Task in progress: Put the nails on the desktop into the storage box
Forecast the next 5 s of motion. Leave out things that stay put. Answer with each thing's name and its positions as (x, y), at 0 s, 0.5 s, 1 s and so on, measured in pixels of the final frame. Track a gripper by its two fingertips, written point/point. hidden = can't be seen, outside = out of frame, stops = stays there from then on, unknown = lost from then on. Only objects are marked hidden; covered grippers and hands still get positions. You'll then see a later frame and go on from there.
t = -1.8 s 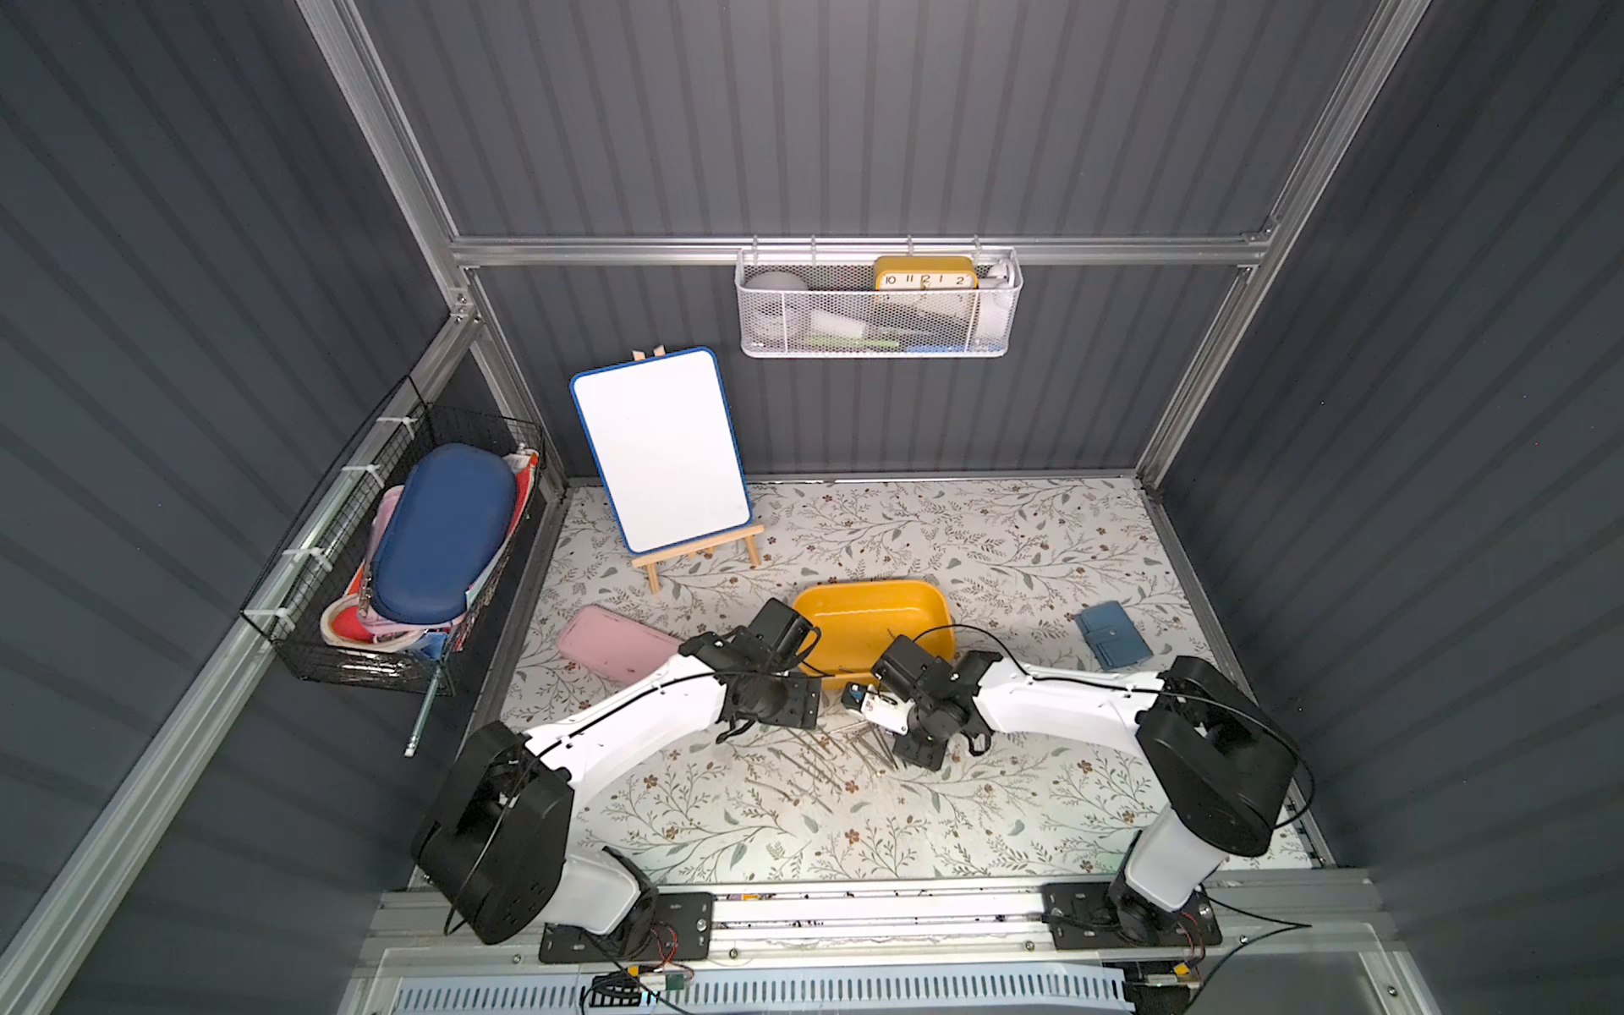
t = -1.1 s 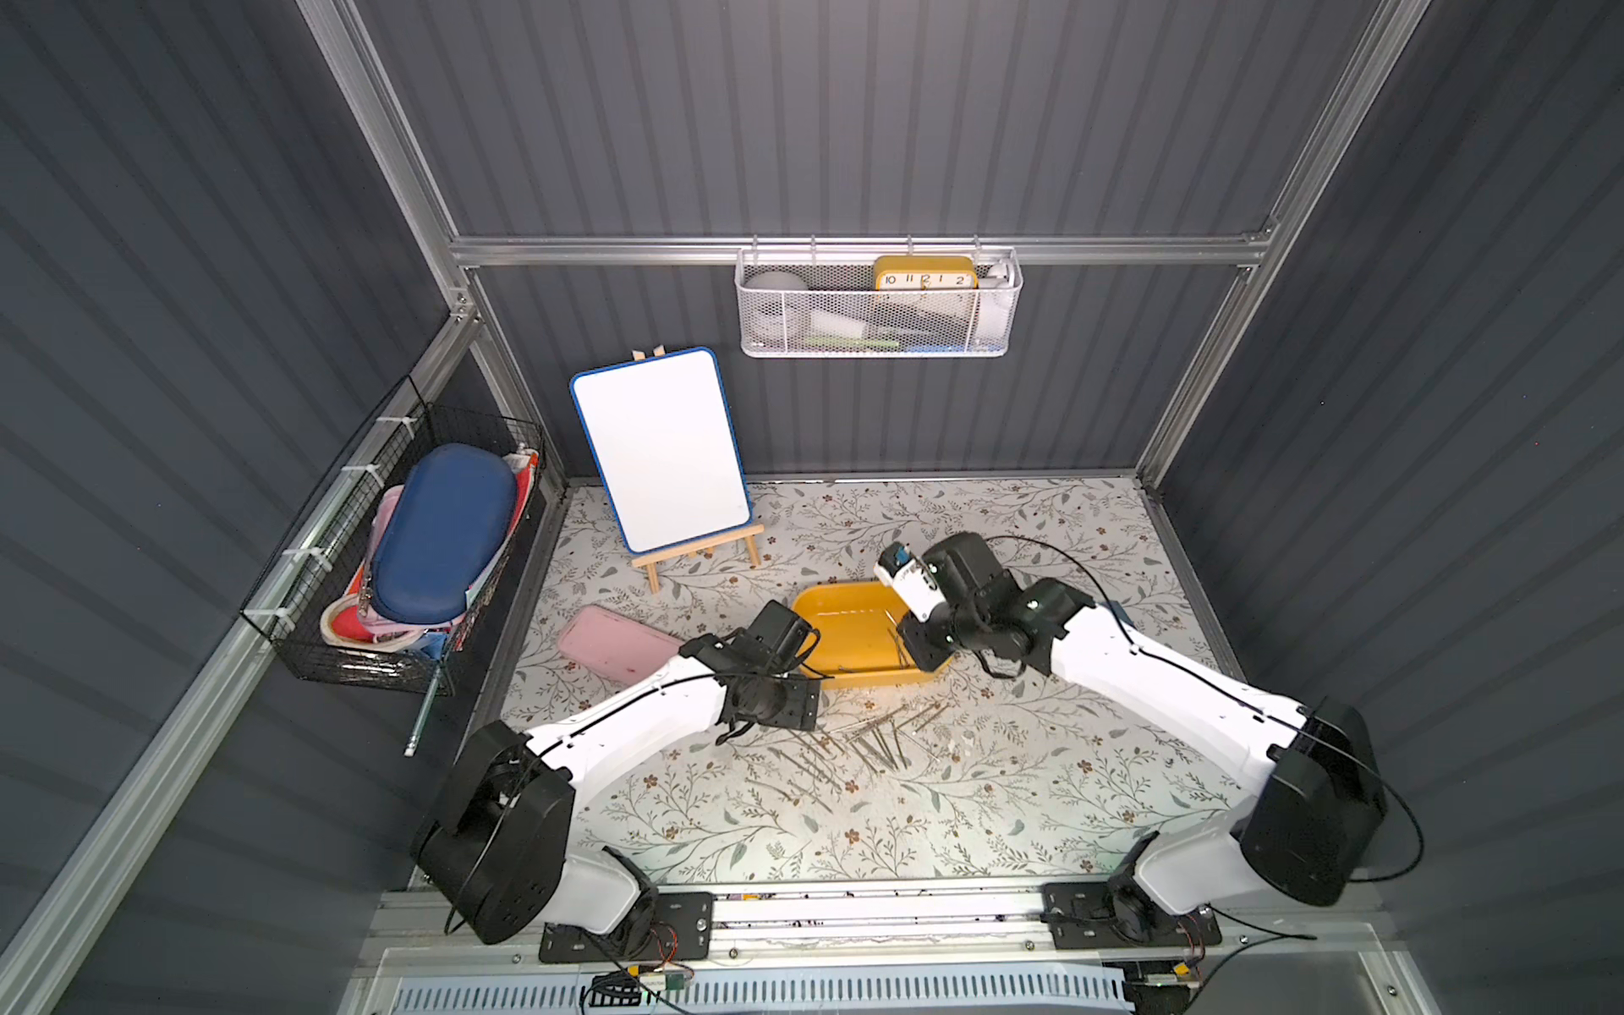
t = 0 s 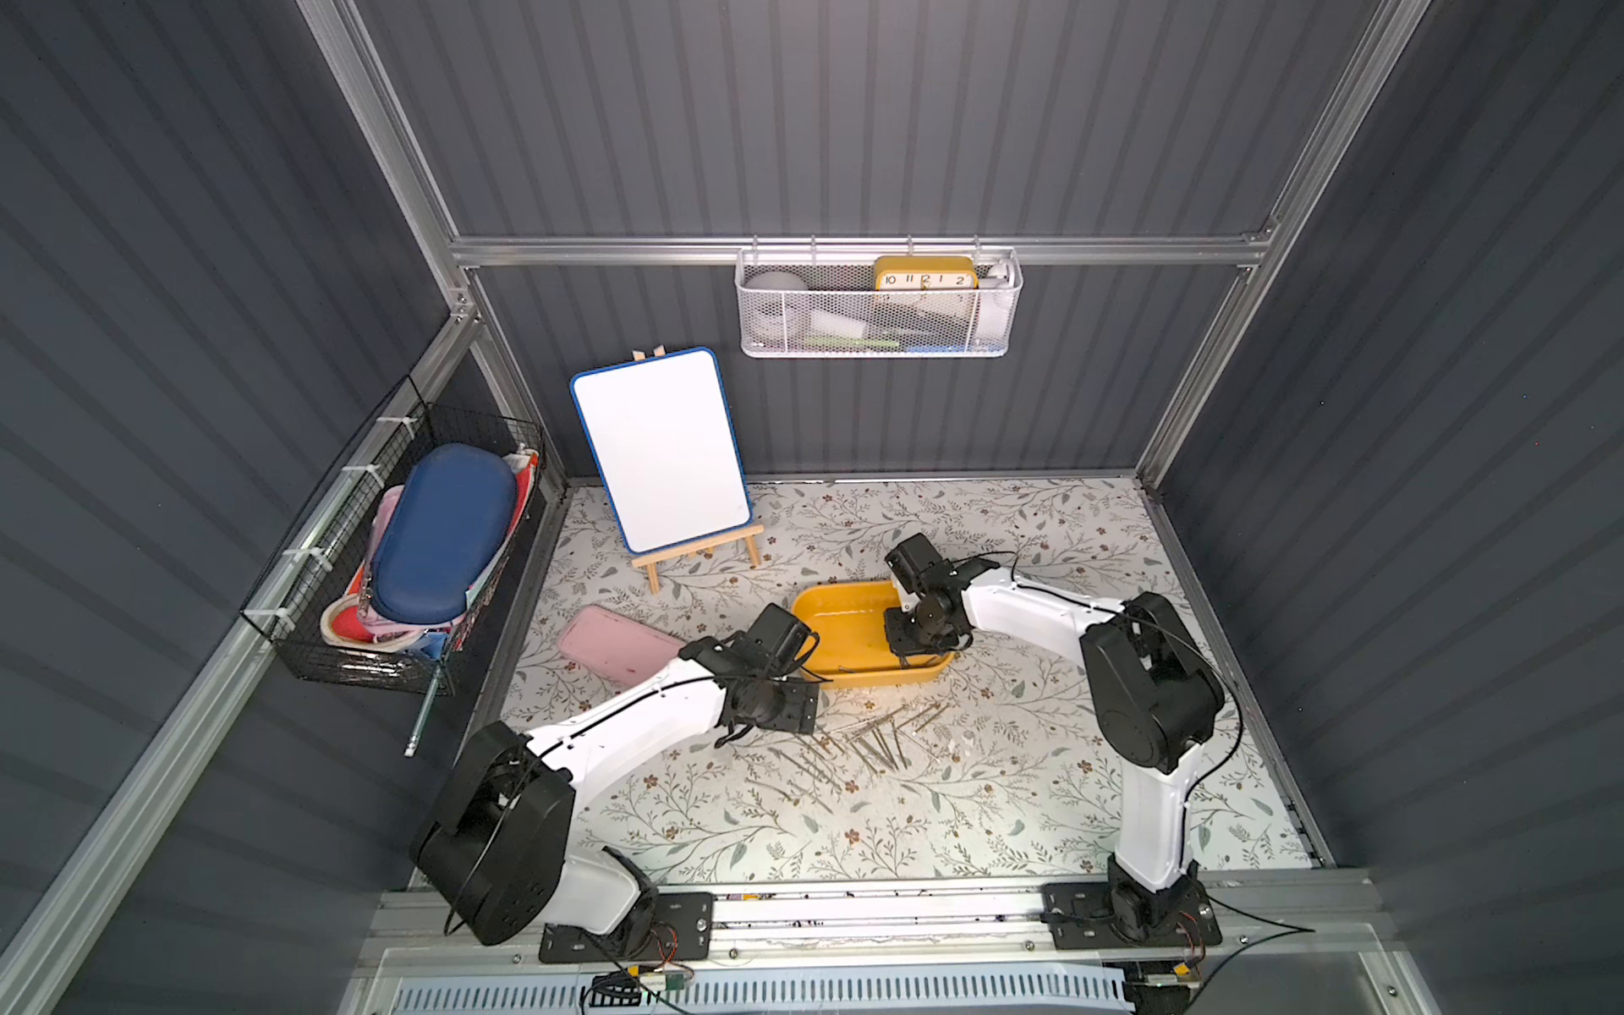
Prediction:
left gripper: (799, 731)/(812, 723) (799, 731)/(812, 723) (874, 731)/(888, 723) (934, 718)/(949, 713) stops
right gripper: (896, 652)/(908, 655) (924, 657)/(931, 670) (971, 668)/(979, 681) (1007, 670)/(1015, 683) stops

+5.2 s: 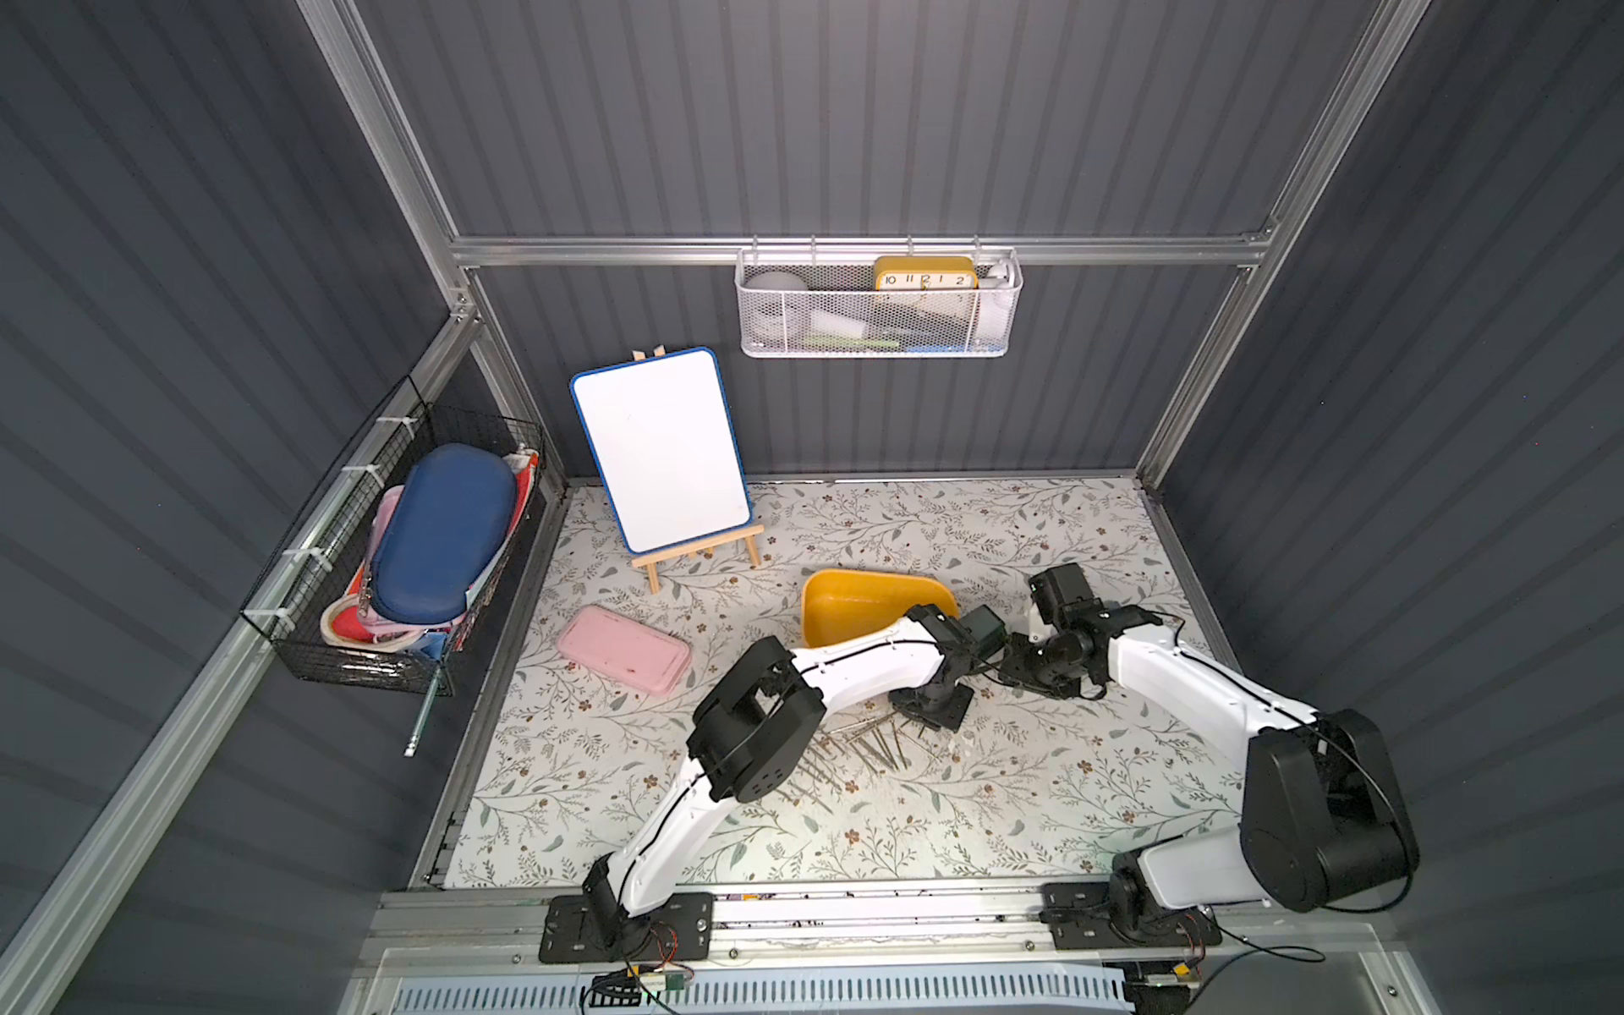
thin steel nail: hidden hidden hidden (911, 718) (911, 718) (911, 718) (911, 718) hidden hidden (1035, 858) (1041, 861)
left gripper: (934, 726)/(946, 723) (934, 726)/(944, 723) (944, 706)/(952, 704) (936, 650)/(943, 649) (901, 623)/(910, 622) (899, 648)/(912, 645) (901, 687)/(916, 683) (911, 736)/(925, 732) (917, 731)/(929, 727) (924, 725)/(932, 722) (941, 706)/(949, 704)

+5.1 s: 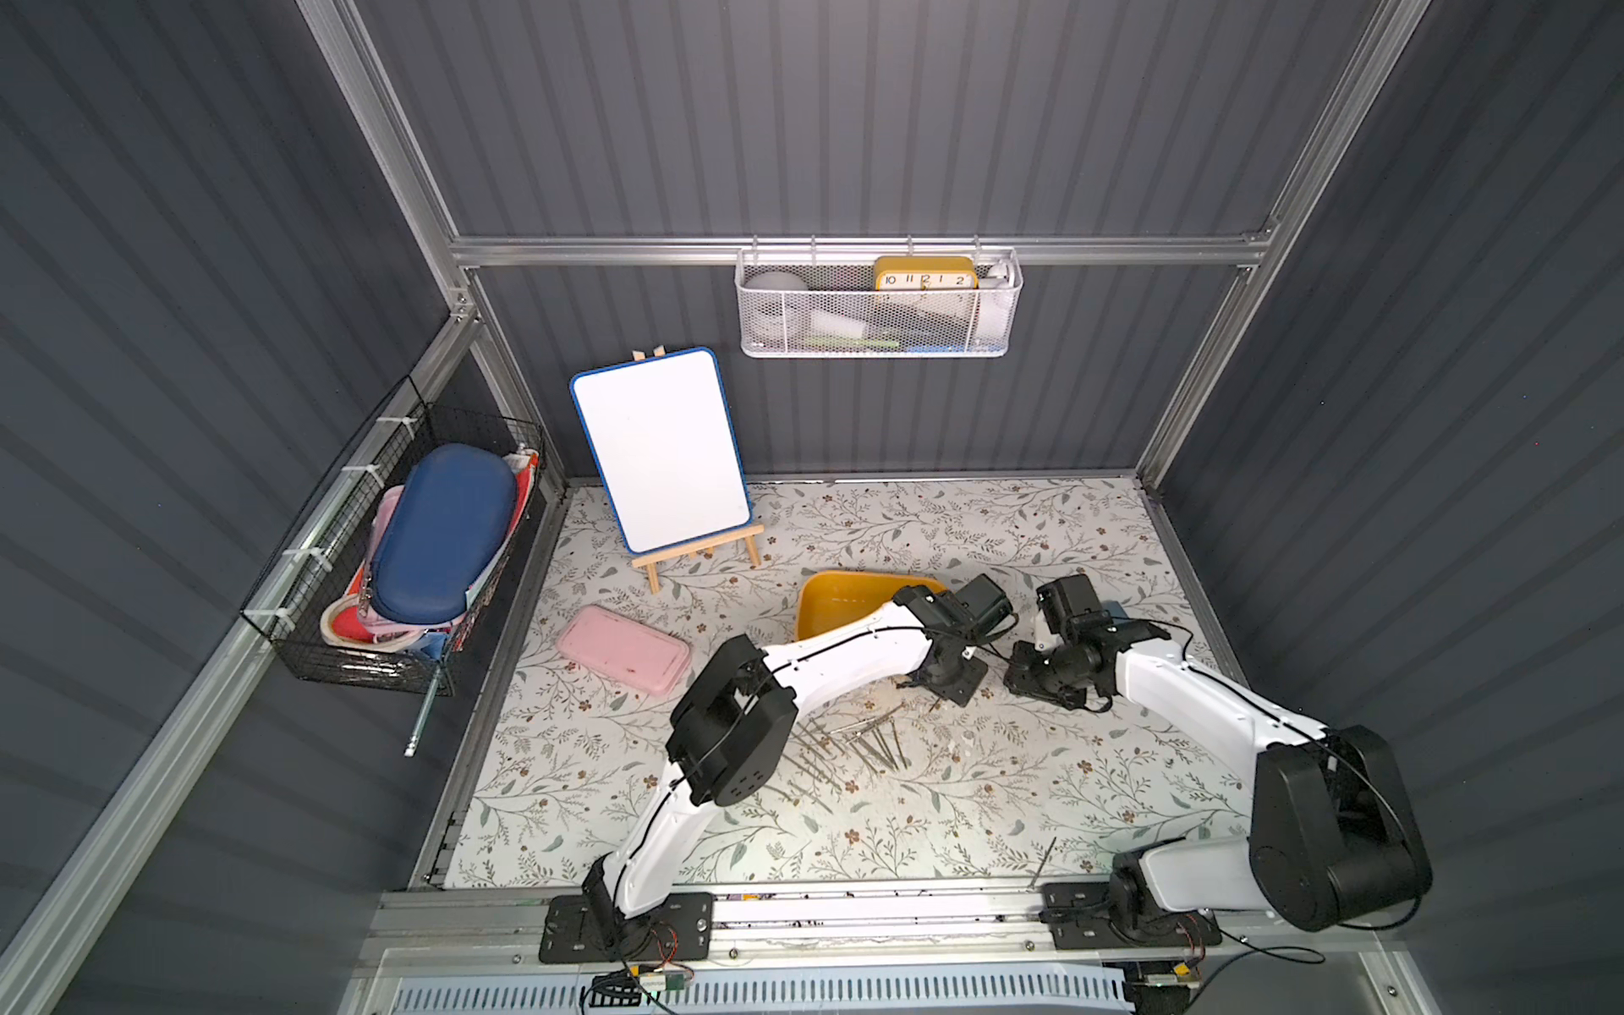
left gripper: (946, 700)/(954, 698) (891, 589)/(898, 589) (881, 612)/(896, 612) (968, 715)/(983, 709) (1015, 787)/(1031, 780) (1037, 839)/(1052, 832) (1046, 864)/(1062, 856) stops
right gripper: (1005, 680)/(1012, 693) (1010, 685)/(1018, 698) (1007, 736)/(1018, 749) (1053, 678)/(1061, 691) (1070, 652)/(1078, 665) (1069, 649)/(1078, 661) (1065, 648)/(1076, 661) stops

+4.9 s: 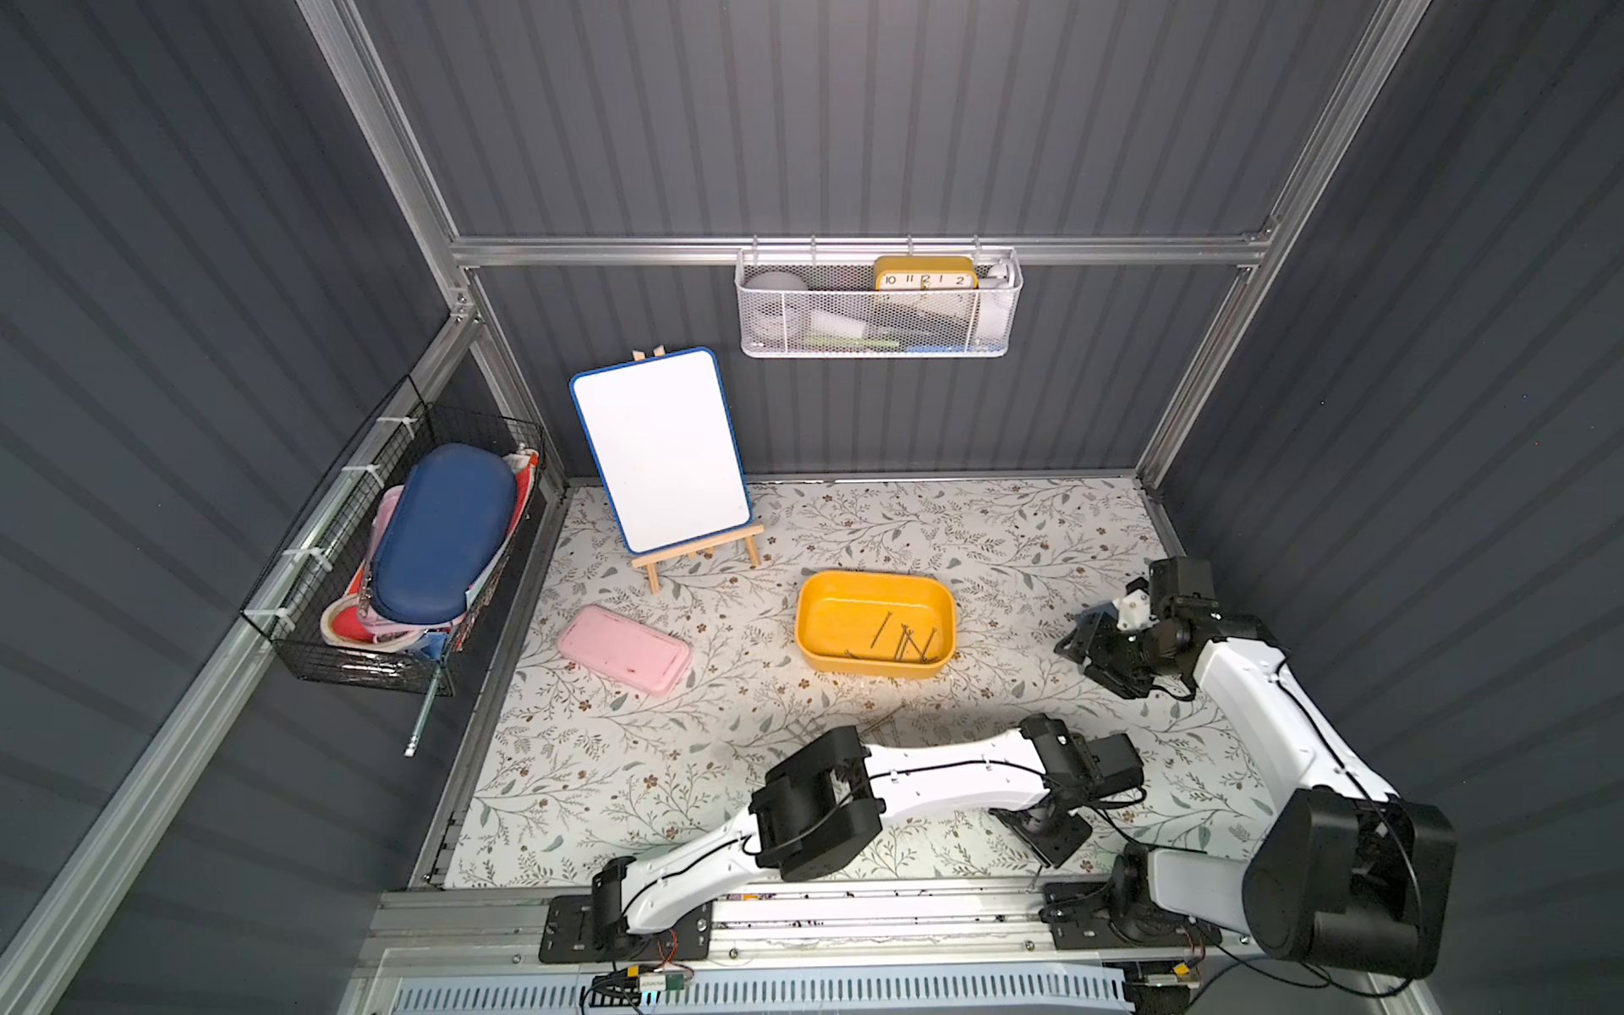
thin steel nail: (1043, 863) hidden hidden hidden hidden hidden (962, 746) (962, 746) hidden hidden hidden
left gripper: (1046, 865)/(1056, 860) (1050, 875)/(1059, 870) (1030, 836)/(1037, 831) (987, 765)/(994, 761) (975, 767)/(986, 763) (950, 740)/(965, 734) (887, 664)/(902, 656) (849, 669)/(864, 662) stops
right gripper: (1056, 647)/(1066, 660) (1056, 647)/(1066, 660) (1056, 647)/(1066, 660) (1056, 647)/(1066, 660) (1056, 648)/(1066, 661) (1024, 654)/(1035, 667) (962, 680)/(975, 694) (963, 750)/(975, 759) (956, 755)/(968, 762) (950, 759)/(959, 764) (947, 694)/(955, 699)

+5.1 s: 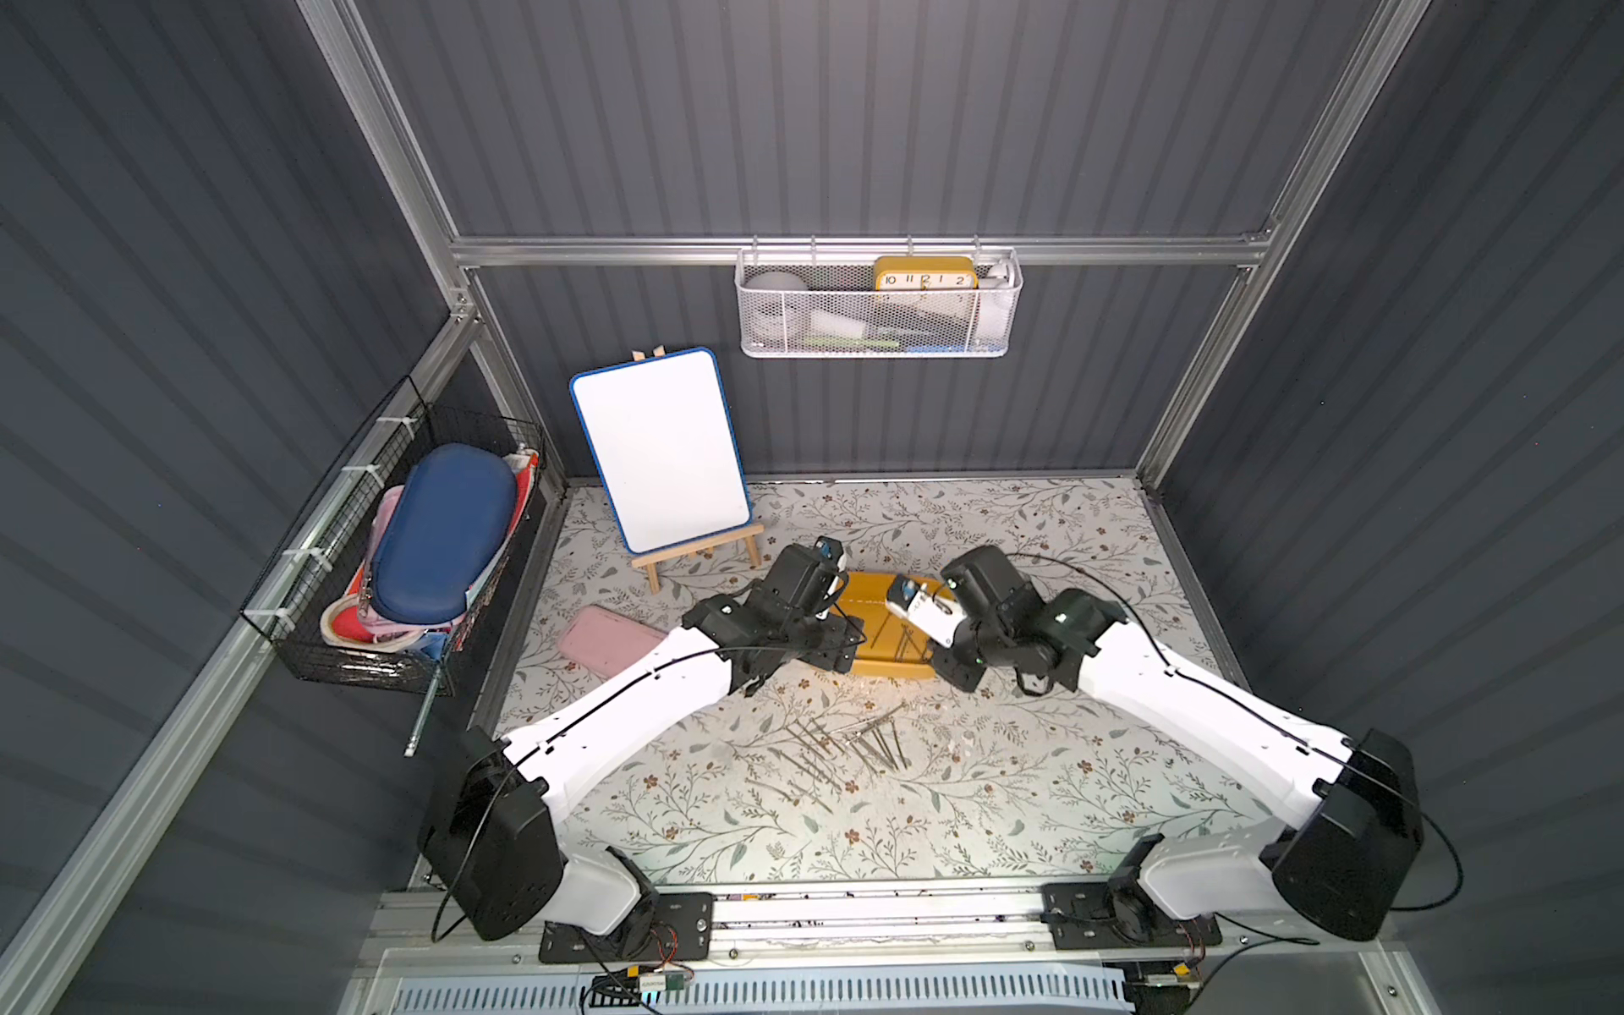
thin steel nail: (878, 723) (878, 723) (878, 723) hidden hidden hidden hidden hidden hidden (901, 716) (890, 688)
left gripper: (837, 670)/(853, 662) (837, 670)/(853, 662) (837, 672)/(853, 664) (850, 692)/(865, 685) (870, 724)/(885, 718) (891, 756)/(906, 751) (894, 745)/(910, 740) (901, 738)/(913, 733) (903, 734)/(912, 729) (916, 720)/(923, 715) (907, 681)/(914, 677)
right gripper: (946, 678)/(954, 683) (911, 645)/(919, 647) (911, 623)/(924, 627) (923, 622)/(937, 629) (942, 634)/(954, 644) (962, 647)/(972, 660) (969, 653)/(979, 665) stops

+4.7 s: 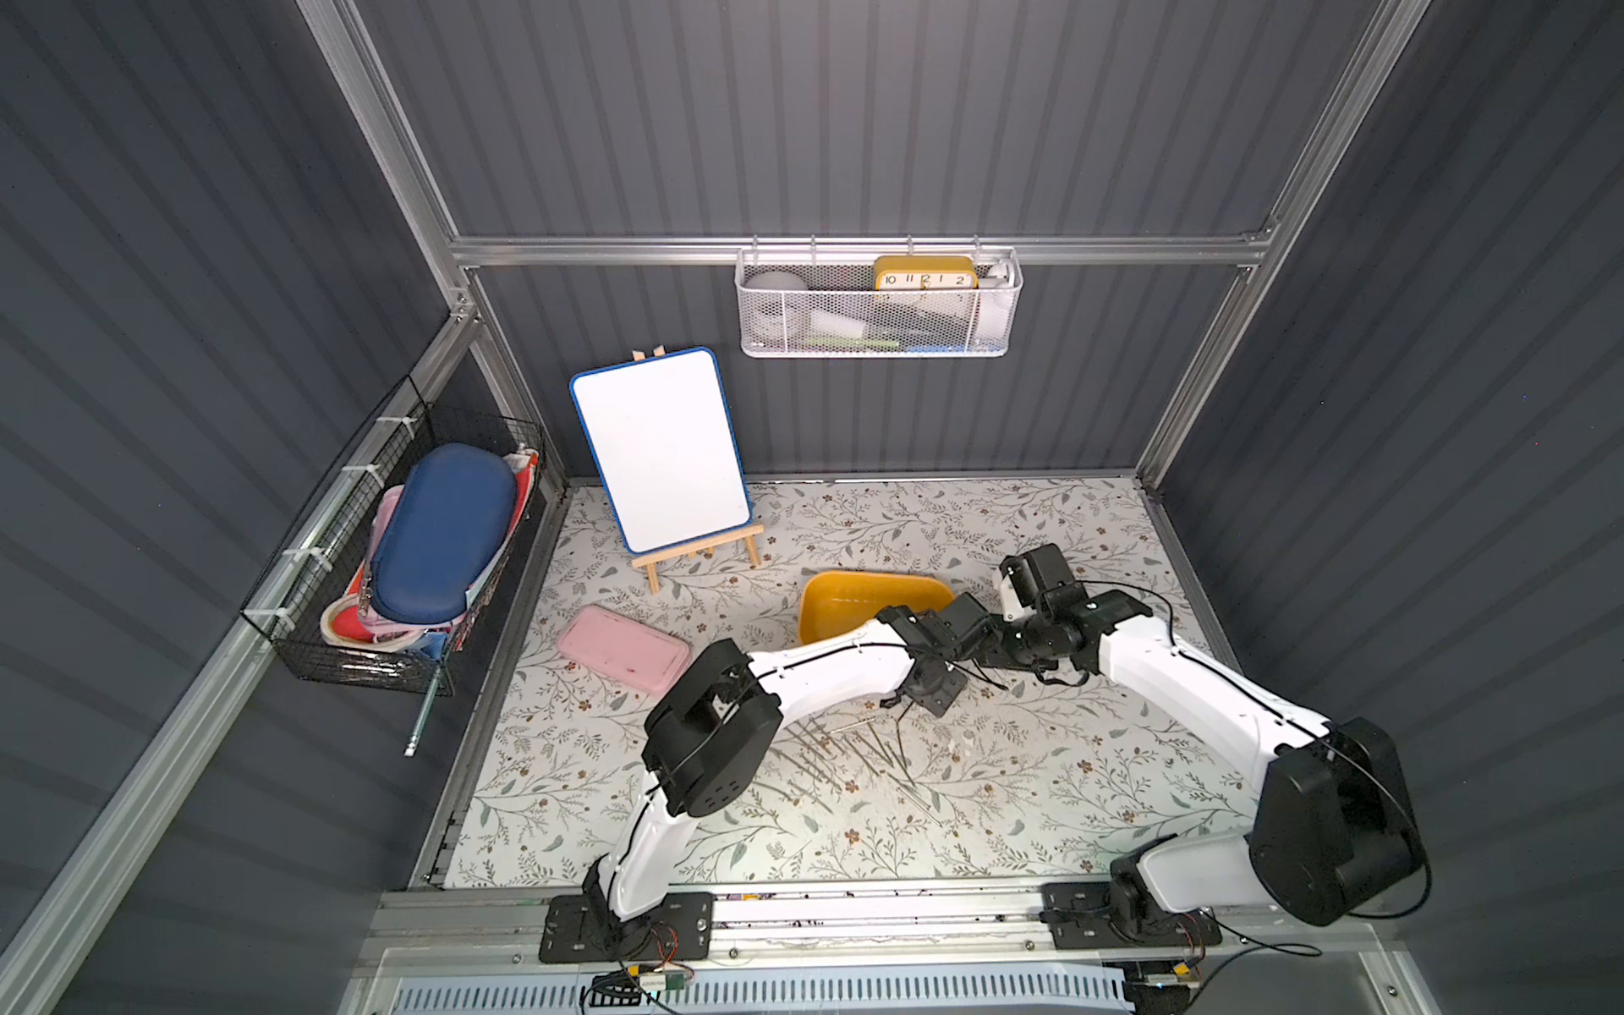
thin steel nail: (901, 716) (883, 670) (865, 624) stops
left gripper: (924, 710)/(931, 705) (896, 661)/(903, 658) (868, 612)/(875, 612) (864, 627)/(879, 626) (859, 614)/(874, 610) (835, 657)/(850, 650) (832, 657)/(848, 650) stops
right gripper: (977, 655)/(987, 667) (978, 660)/(988, 672) (979, 665)/(990, 678) (965, 682)/(976, 694) (920, 754)/(934, 765) (893, 769)/(908, 779) (893, 771)/(906, 782) (896, 774)/(903, 782) (902, 759)/(909, 766) (906, 740)/(914, 747) (911, 721)/(919, 728)

